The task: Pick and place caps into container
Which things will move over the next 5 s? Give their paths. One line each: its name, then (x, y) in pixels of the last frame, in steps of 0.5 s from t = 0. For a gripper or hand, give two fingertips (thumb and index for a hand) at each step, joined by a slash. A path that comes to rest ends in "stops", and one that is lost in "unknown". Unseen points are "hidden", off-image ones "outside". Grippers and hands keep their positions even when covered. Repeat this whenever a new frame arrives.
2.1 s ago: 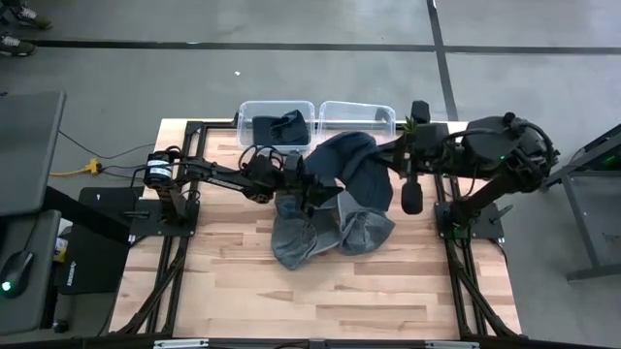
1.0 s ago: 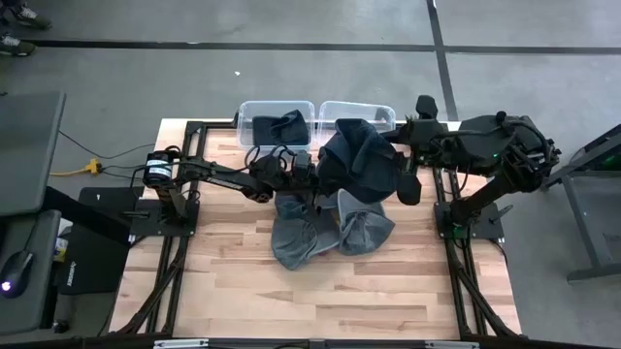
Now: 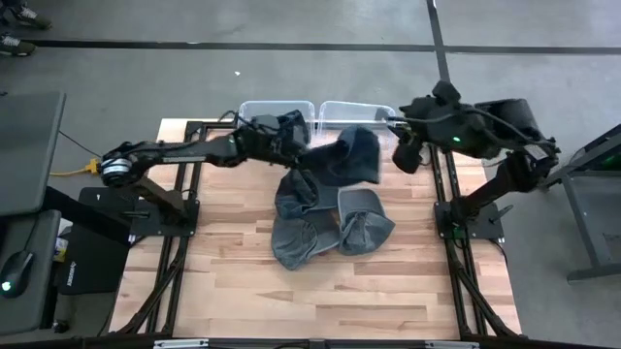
dark blue cap: (343, 158) (331, 154) (318, 149) (307, 144) (307, 140) (307, 140) (307, 140) (304, 139) (301, 136) (299, 132) (295, 127)
robot's left gripper: (324, 161)/(324, 162) (298, 152)/(298, 152) (290, 147)/(290, 148) (290, 147)/(290, 147) (290, 142)/(290, 143) (290, 142)/(290, 142) (290, 142)/(290, 143) (290, 142)/(290, 143) (288, 141)/(288, 142) (286, 137)/(286, 138) (281, 127)/(283, 134)
robot's right gripper: (388, 128)/(398, 111) (359, 120)/(368, 105) (347, 126)/(353, 112) (347, 144)/(351, 130) (345, 139)/(349, 120) (336, 130)/(336, 113) (333, 142)/(330, 124) (315, 142)/(311, 125) (306, 143)/(301, 128) (304, 131)/(304, 129) (301, 118)/(301, 118)

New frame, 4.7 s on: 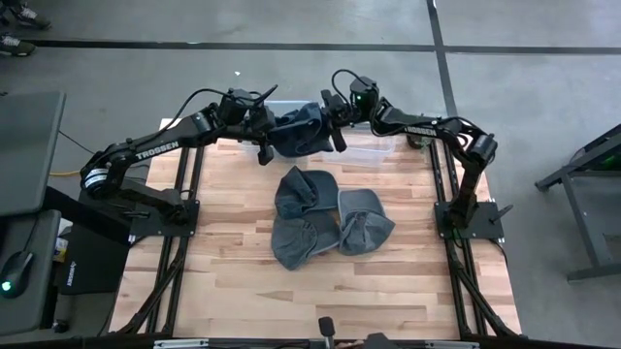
dark blue cap: (299, 131) (293, 124) (290, 116) (285, 116) (288, 113) (291, 109) (291, 109) (290, 110) (288, 109) stops
robot's left gripper: (287, 135)/(287, 137) (270, 111)/(275, 124) (235, 90)/(247, 104) (231, 94)/(243, 108) (234, 107)/(245, 121) (248, 112)/(257, 127) (260, 114)/(268, 130) (265, 111)/(273, 127) (267, 114)/(272, 123) (268, 117)/(268, 117) (265, 117)/(265, 117)
robot's right gripper: (303, 127)/(303, 127) (300, 112)/(300, 112) (298, 98)/(298, 98) (281, 99)/(281, 99) (285, 96)/(285, 96) (290, 89)/(290, 89) (290, 87)/(290, 87) (287, 92)/(287, 92) (284, 98)/(284, 98) (284, 98)/(284, 98) (286, 98)/(286, 93)

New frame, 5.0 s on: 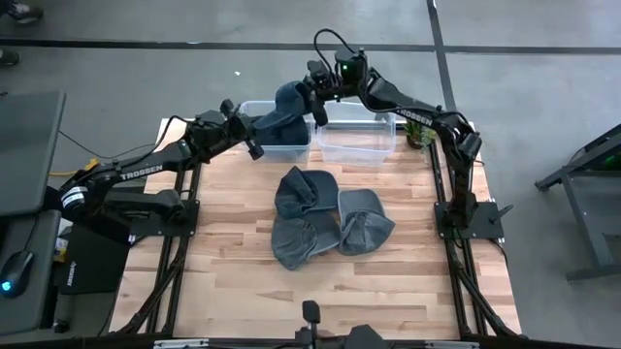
dark blue cap: (284, 108) (278, 104) (272, 104) (267, 103) (265, 99) (270, 99) (274, 100) (276, 104) (278, 109) (275, 114) (275, 118)
hand on the right: outside outside (342, 342)/(341, 326) (348, 342)/(347, 323) (354, 339)/(355, 316) (350, 340)/(347, 317) (355, 333)/(360, 313) (355, 336)/(359, 316) (353, 341)/(352, 322) stops
robot's left gripper: (265, 117)/(265, 117) (255, 113)/(255, 113) (249, 117)/(249, 117) (244, 117)/(244, 117) (245, 118)/(245, 118) (253, 121)/(253, 121) (255, 123)/(255, 123) (256, 123)/(256, 123) (258, 129)/(258, 129) stops
robot's right gripper: (286, 98)/(286, 93) (295, 99)/(293, 88) (305, 103)/(302, 91) (309, 112)/(308, 98) (318, 102)/(318, 88) (313, 108)/(310, 94) (314, 94)/(317, 81) (327, 68)/(328, 61) (313, 83)/(314, 77) (312, 89)/(314, 82) (313, 92)/(315, 85)

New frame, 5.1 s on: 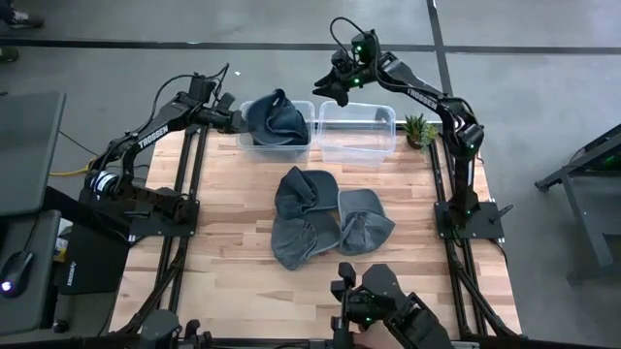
robot's left gripper: (253, 130)/(256, 129) (245, 107)/(252, 108) (237, 98)/(244, 101) (254, 112)/(255, 112) (256, 119)/(256, 119) (260, 122)/(260, 122) (267, 122)/(267, 122) (267, 119)/(267, 119) (263, 126)/(263, 126) (254, 187)/(254, 187) (257, 212)/(257, 212)
robot's right gripper: (313, 92)/(315, 85) (314, 93)/(315, 86) (312, 97)/(312, 89) (310, 100)/(310, 92) (310, 100)/(311, 92) (312, 99)/(314, 90) (312, 100)/(314, 91) (320, 101)/(321, 92) (325, 125)/(325, 115) (330, 180)/(331, 168) (342, 216)/(343, 203)

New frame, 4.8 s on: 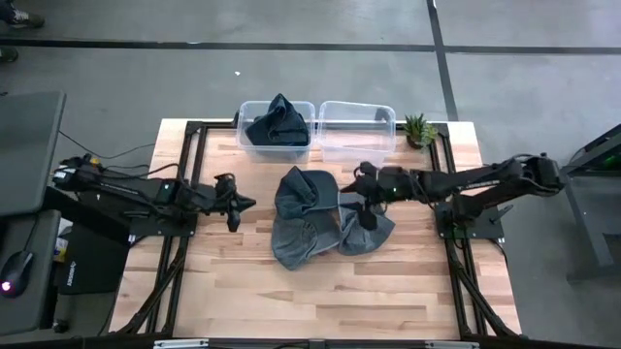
gray cap: (304, 238) (304, 238) (304, 238) (304, 238) (303, 237) (302, 236) (301, 234) (311, 204) (331, 141) (345, 111) (350, 111)
robot's left gripper: (255, 202)/(255, 202) (262, 227)/(262, 227) (265, 241)/(265, 241) stops
robot's right gripper: (338, 203)/(339, 190) (346, 239)/(345, 226) (332, 252)/(331, 238) (327, 257)/(325, 244) (324, 253)/(322, 242) (322, 249)/(322, 248) (322, 250)/(322, 250) (334, 231)/(334, 230) (345, 168)/(345, 167) (354, 133)/(354, 133) (360, 131)/(360, 131)

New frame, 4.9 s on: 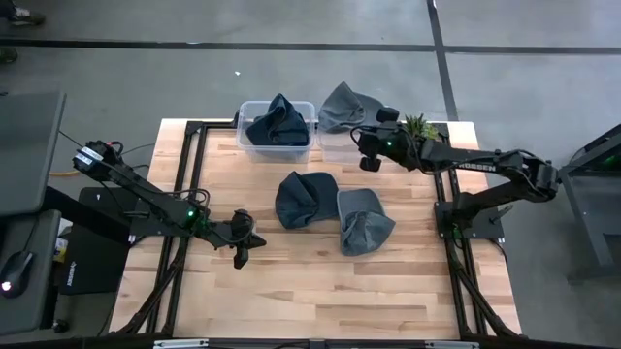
gray cap: (350, 111) (350, 114) (350, 118) (350, 123) stops
robot's right gripper: (359, 130)/(359, 130) (358, 136)/(359, 132) (359, 139)/(361, 133) (361, 141)/(363, 136) (367, 154)/(370, 149) (380, 188)/(384, 184) (378, 202)/(388, 195) (377, 205)/(389, 197) (375, 206)/(386, 199) (371, 209)/(380, 204) (373, 206)/(377, 204)

